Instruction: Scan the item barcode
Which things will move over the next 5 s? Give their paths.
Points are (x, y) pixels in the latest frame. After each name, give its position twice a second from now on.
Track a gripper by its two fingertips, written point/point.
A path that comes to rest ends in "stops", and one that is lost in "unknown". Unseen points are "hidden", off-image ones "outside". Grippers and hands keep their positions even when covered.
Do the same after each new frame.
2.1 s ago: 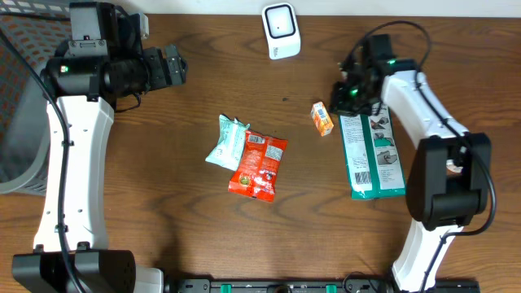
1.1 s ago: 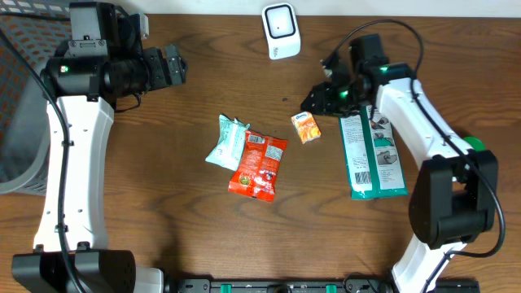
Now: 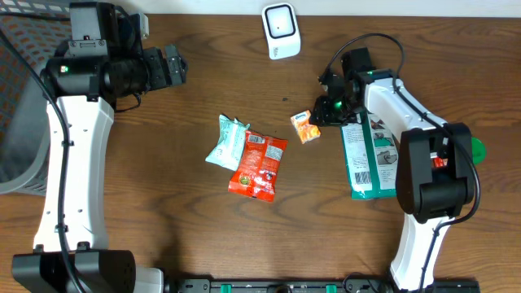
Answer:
small orange box: (306, 127) (302, 130) (300, 132) (299, 133) (303, 129) (306, 119) (307, 116) (307, 116) (310, 117) (312, 109) (309, 69)
robot's right gripper: (310, 121)/(318, 121) (306, 125)/(315, 125) (304, 124)/(312, 124) (304, 130)/(306, 130) (324, 109)/(324, 109) (320, 102)/(333, 98) (321, 106)/(336, 102) (313, 108)/(324, 103) (312, 116)/(315, 115) (324, 101)/(324, 101) (320, 100)/(320, 100)

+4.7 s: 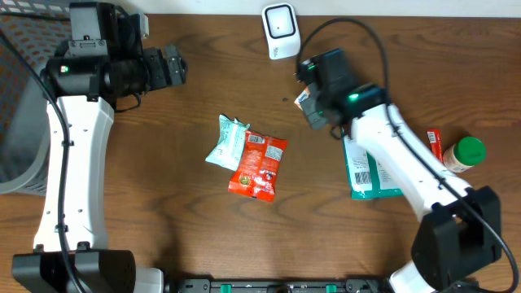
small orange box: (309, 102) (308, 47) hidden hidden hidden hidden hidden hidden (381, 95) (424, 125) (427, 124)
robot's right gripper: (317, 103)/(317, 103) (323, 58)/(323, 58) (309, 10)/(309, 10) (286, 13)/(286, 13) (284, 22)/(284, 22) (288, 27)/(288, 27) (292, 30)/(292, 30) (319, 43)/(319, 43) (395, 85)/(395, 85) (427, 121)/(440, 124) (419, 116)/(447, 121)

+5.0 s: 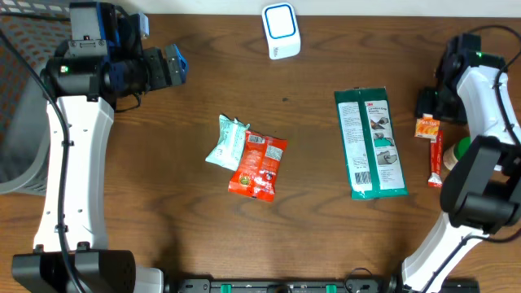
large green and white packet: (370, 143) (370, 143) (368, 143) (361, 140) (361, 140) (361, 140) (361, 140) (360, 139) (356, 138) (353, 138) (352, 139)
robot's left gripper: (146, 75)/(186, 65) (146, 75)/(186, 65) (146, 75)/(186, 65) (146, 75)/(186, 65) (173, 89)/(210, 80) (266, 111)/(272, 112) (336, 134)/(337, 134) (330, 145)/(332, 146) (326, 153)/(329, 155) stops
robot's right gripper: (419, 116)/(447, 121) (381, 129)/(413, 133) (354, 163)/(383, 170) (344, 161)/(371, 169) (366, 145)/(394, 157) (367, 140)/(394, 151) (366, 140)/(395, 152) (364, 140)/(390, 151) (355, 137)/(372, 145) (353, 145)/(363, 150) (355, 148)/(355, 148)

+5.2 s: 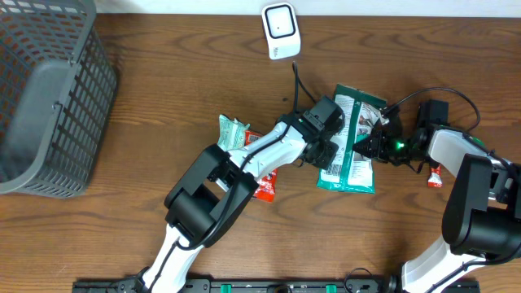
large green and white packet: (352, 139) (350, 137) (366, 125) (369, 132) (374, 110) (342, 61) (274, 12) (270, 10) (256, 8) (246, 17) (246, 19)
robot's left gripper: (322, 157)/(326, 159) (291, 118)/(301, 121) (206, 100)/(222, 99) (174, 105)/(210, 97) stops
robot's right gripper: (354, 148)/(354, 148) (353, 145)/(353, 145) (364, 138)/(364, 138) (361, 140)/(361, 140) (372, 123)/(372, 123) (347, 86)/(347, 86) (298, 46)/(298, 46) (270, 9)/(270, 9) (261, 11)/(261, 11) (260, 20)/(260, 20) (259, 24)/(259, 24)

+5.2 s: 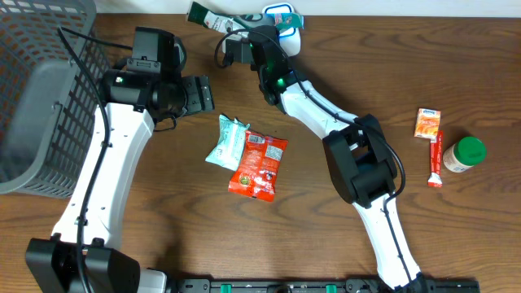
small orange box: (427, 124) (427, 124) (427, 124) (427, 124) (427, 124) hidden hidden (427, 124) (428, 123) (434, 121) (438, 120)
large green and white packet: (246, 20) (258, 19) (271, 18) (302, 38) (349, 101) (371, 135) (375, 138) (375, 138) (380, 138) (400, 140) (407, 141)
robot's right gripper: (260, 31)/(260, 31) (256, 35)/(256, 35) (260, 24)/(260, 24) (298, 34)/(298, 34) (355, 114)/(355, 114) (382, 139)/(389, 139) (371, 134)/(397, 135) (338, 124)/(338, 124) (345, 140)/(345, 140) (380, 148)/(380, 148) (354, 142)/(358, 142)

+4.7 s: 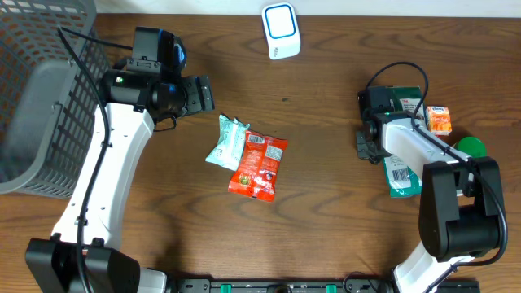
red snack bag: (258, 165) (258, 165) (258, 165) (258, 165) (268, 163) (292, 158) (306, 156) stops
robot's right gripper: (377, 149)/(377, 149) (315, 138)/(341, 136) (278, 141)/(303, 141) (253, 168)/(280, 169) (275, 164)/(295, 165) (311, 154)/(336, 148) (303, 133)/(303, 133) (295, 151)/(295, 151) (301, 154)/(318, 149) (300, 165)/(317, 161) (311, 155)/(333, 149)

